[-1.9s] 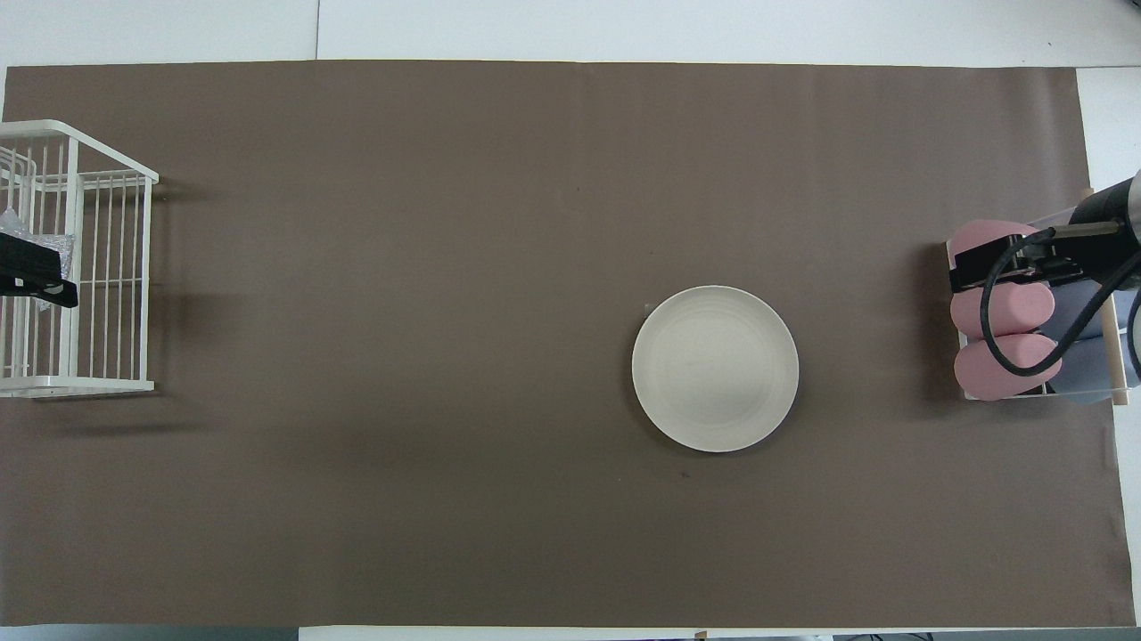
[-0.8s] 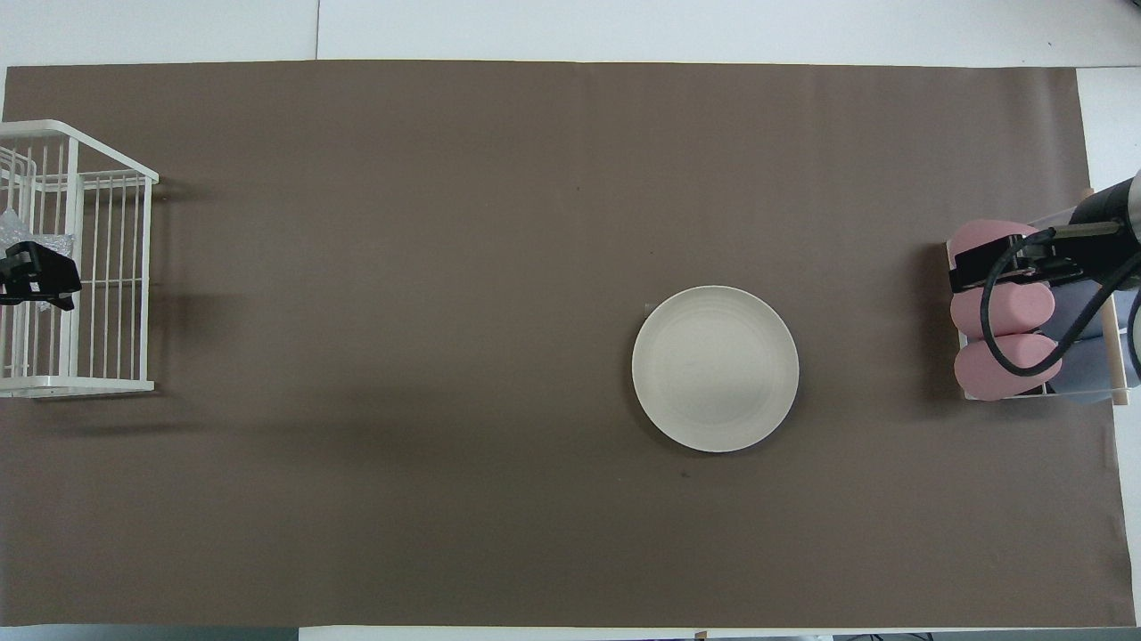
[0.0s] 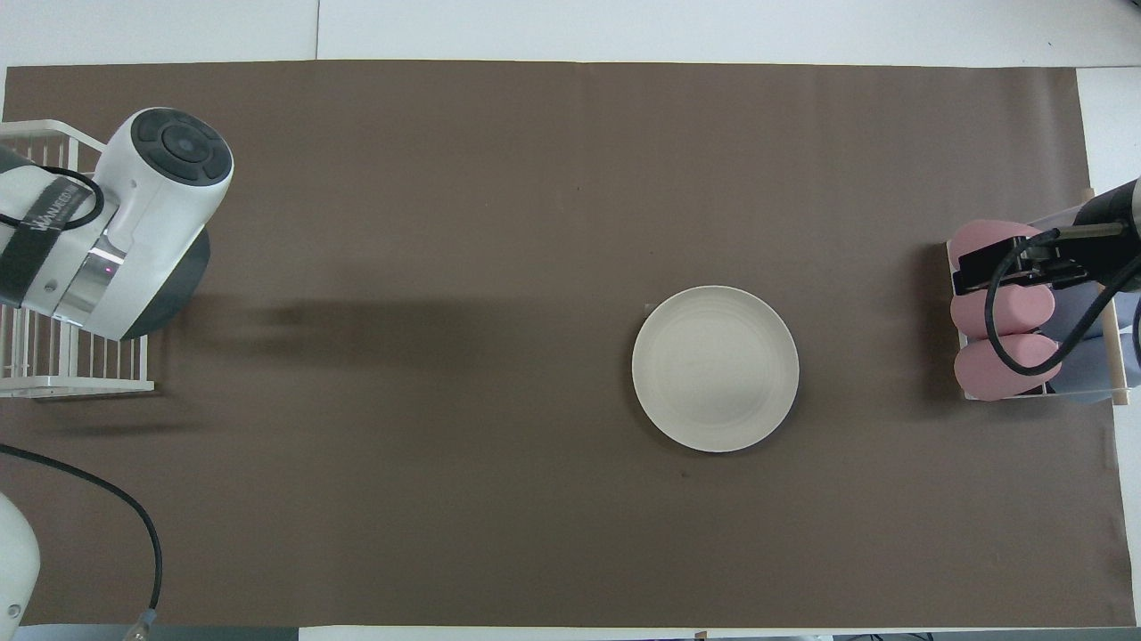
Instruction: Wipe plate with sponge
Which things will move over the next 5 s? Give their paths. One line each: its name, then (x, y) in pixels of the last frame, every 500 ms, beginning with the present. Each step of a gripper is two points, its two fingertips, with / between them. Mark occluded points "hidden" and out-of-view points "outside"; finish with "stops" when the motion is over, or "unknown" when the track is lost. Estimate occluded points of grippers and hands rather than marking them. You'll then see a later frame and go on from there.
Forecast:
silver mesh sponge: hidden hidden hidden hidden hidden (83, 283) (146, 280) (248, 303) (358, 344) (423, 394) (410, 380)
robot's left gripper: (125, 270)/(36, 273) (106, 256)/(15, 258) (87, 258)/(18, 260) (48, 263)/(44, 263) (34, 257)/(30, 257) (101, 269)/(97, 271) (117, 261)/(115, 264) (222, 288)/(222, 291) (339, 339)/(339, 341) (395, 387)/(395, 388) (383, 360)/(384, 361)
robot's right gripper: (1089, 280)/(996, 281) (1084, 279)/(991, 280) (1056, 269)/(962, 259) (1035, 297)/(948, 273) (961, 322)/(881, 271) (899, 356)/(823, 297) (804, 355)/(757, 272) (696, 366)/(658, 277) (596, 361)/(575, 270) (533, 397)/(511, 306) (486, 437)/(465, 346)

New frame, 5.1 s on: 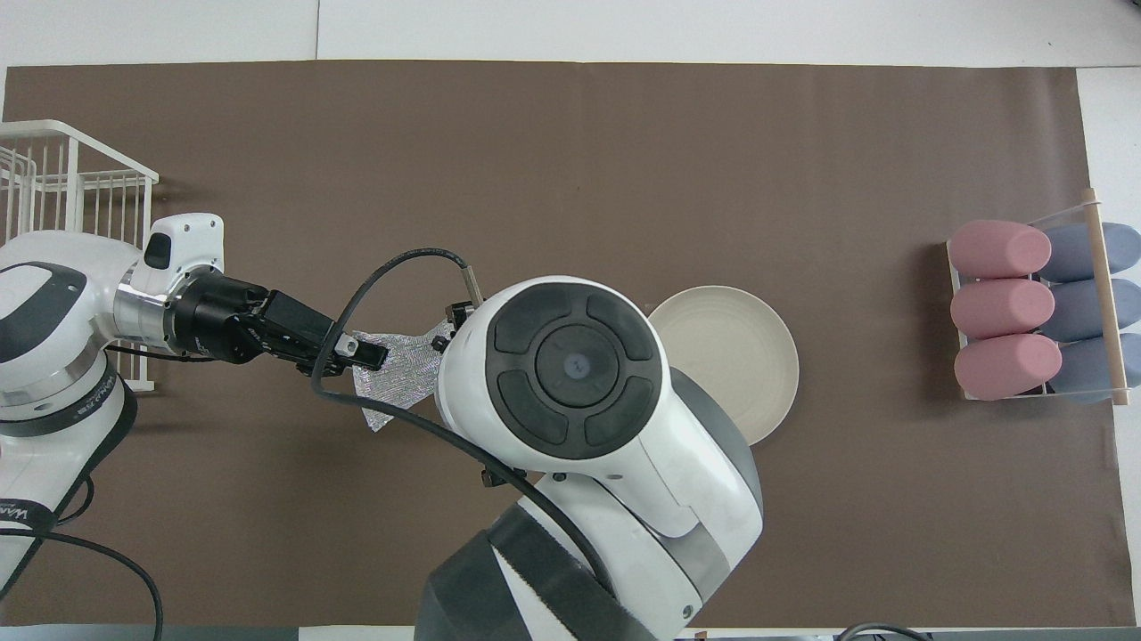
silver mesh sponge: (405, 372) (399, 371) (395, 374) (391, 376) (395, 380) (414, 383) (596, 392) (700, 392) (685, 403) stops
robot's left gripper: (378, 357)/(379, 358) (378, 352)/(379, 354) (378, 355)/(379, 357) (378, 357)/(379, 359) (382, 362)/(382, 364) (362, 356)/(373, 392) (320, 375)/(316, 410) (274, 372)/(259, 404) (274, 366)/(248, 394) (280, 362)/(233, 387) (273, 343)/(222, 372)
robot's right gripper: (487, 439)/(466, 348) (466, 426)/(446, 339) (444, 434)/(426, 344) (435, 399)/(427, 353) (431, 380)/(429, 369) (510, 380)/(505, 370) (673, 368)/(667, 361) (729, 373)/(725, 366) (685, 397)/(680, 390) (742, 368)/(736, 362) (703, 384)/(698, 378)

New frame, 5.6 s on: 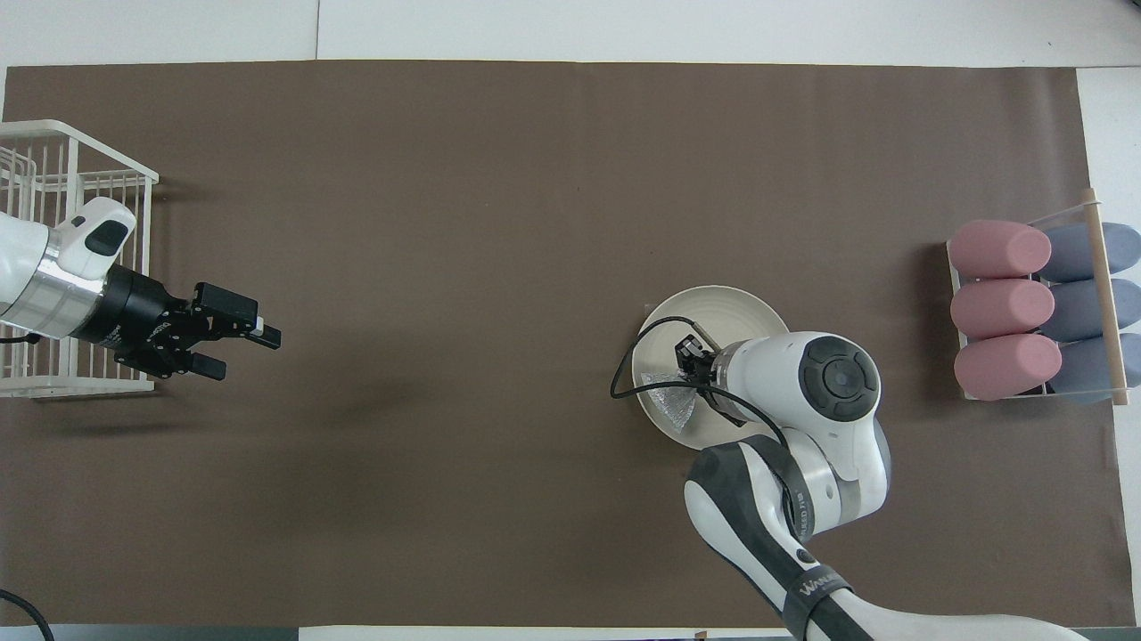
silver mesh sponge: (678, 402) (712, 387) (663, 386) (589, 358) (482, 335) hidden hidden hidden hidden hidden hidden
robot's left gripper: (272, 339)/(222, 369) (272, 337)/(221, 367) (272, 337)/(221, 367) (272, 334)/(222, 365) (302, 310)/(266, 349) (327, 311)/(323, 344) (419, 333)/(405, 355) (416, 314)/(400, 338) (424, 302)/(412, 321) (442, 313)/(440, 315) (438, 310)/(437, 312)
robot's right gripper: (711, 373)/(706, 367) (732, 365)/(726, 359) (695, 377)/(691, 371) (614, 347)/(610, 338) (517, 328)/(515, 318) (479, 325)/(477, 316) (476, 324)/(474, 315) (475, 323)/(473, 313) (476, 322)/(473, 313) (475, 319)/(473, 310) (473, 324)/(464, 290)

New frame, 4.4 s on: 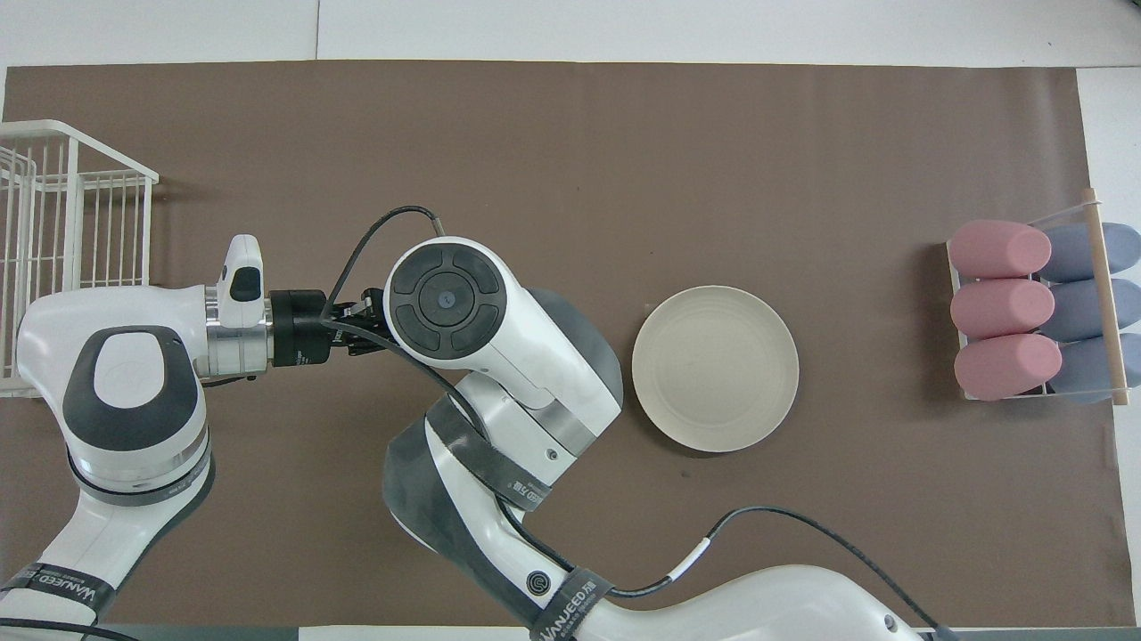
silver mesh sponge: hidden hidden (453, 308) (424, 305) (360, 323) (347, 360) (270, 404) hidden hidden hidden (14, 249)
robot's left gripper: (443, 312)/(439, 317) (439, 310)/(438, 312) (435, 304)/(434, 306) (389, 298)/(387, 301) (344, 309)/(341, 311) (341, 344)/(337, 346) (273, 384)/(268, 385) (179, 396)/(173, 397) (106, 361)/(100, 362) (30, 302)/(24, 301) (34, 256)/(29, 254)
robot's right gripper: (476, 319)/(473, 310) (472, 321)/(466, 297) (555, 301)/(523, 228) (760, 277)/(681, 229) (932, 296)/(836, 283) (1012, 286)/(914, 288) (1081, 275)/(981, 278) (1097, 270)/(997, 277) (1092, 263)/(991, 267) (1092, 263)/(991, 266) (1081, 263)/(981, 267)

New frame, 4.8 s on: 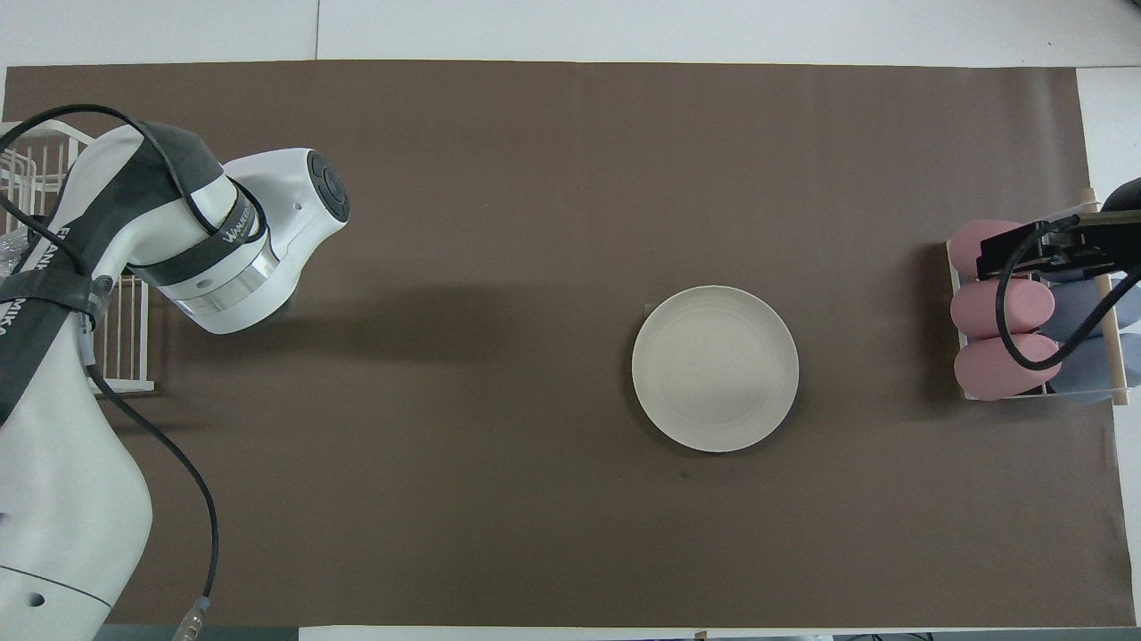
silver mesh sponge: (14, 249) hidden hidden hidden hidden (43, 246) stops
robot's left gripper: (28, 265)/(22, 264) (31, 251)/(25, 249) (36, 248)/(31, 247) (56, 253)/(24, 245) (85, 257)/outside (99, 267)/(4, 261) (86, 284)/outside (82, 337)/outside (69, 281)/outside (118, 318)/(15, 344) (153, 319)/(61, 344)

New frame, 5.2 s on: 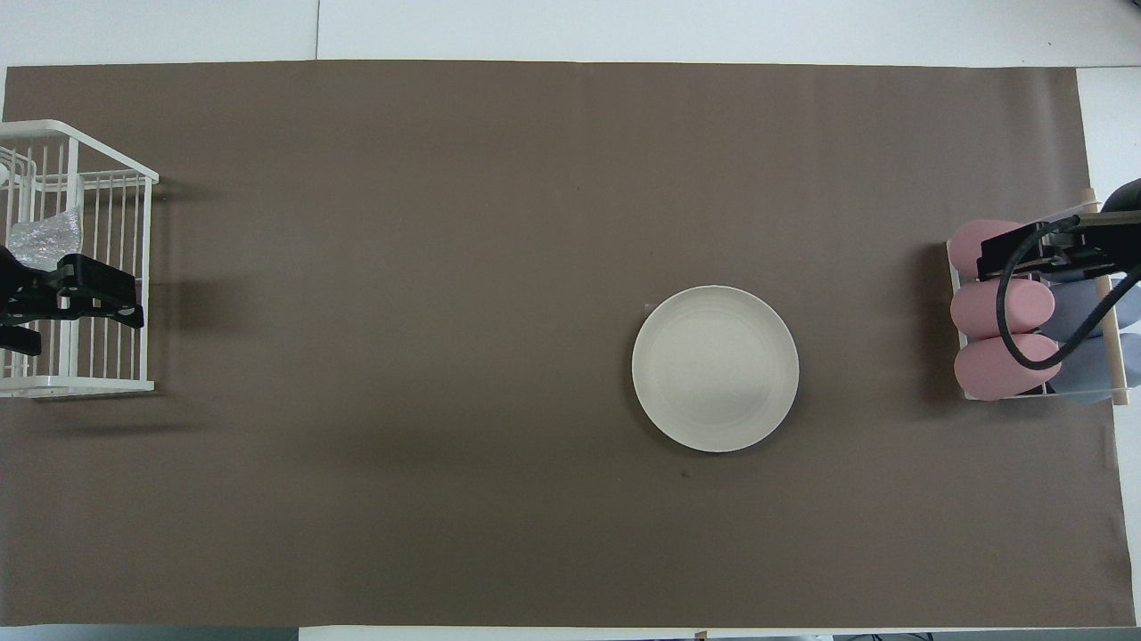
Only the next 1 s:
robot's left gripper: (132, 318)/(36, 344) (115, 321)/(14, 349) (113, 316)/(13, 337)

